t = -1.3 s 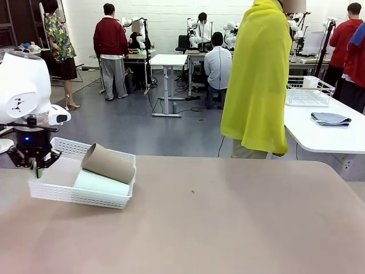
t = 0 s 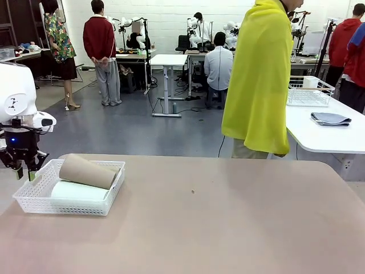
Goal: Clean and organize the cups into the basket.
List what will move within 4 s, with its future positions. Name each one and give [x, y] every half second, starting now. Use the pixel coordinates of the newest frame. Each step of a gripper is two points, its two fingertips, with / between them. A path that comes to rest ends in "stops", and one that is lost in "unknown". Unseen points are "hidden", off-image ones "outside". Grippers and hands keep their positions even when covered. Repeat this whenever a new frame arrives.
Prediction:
black gripper with green fingertips: [19, 179]/[31, 181] [10, 175]/[37, 178] [9, 170]/[46, 167] [2, 165]/[27, 162] outside outside outside outside outside

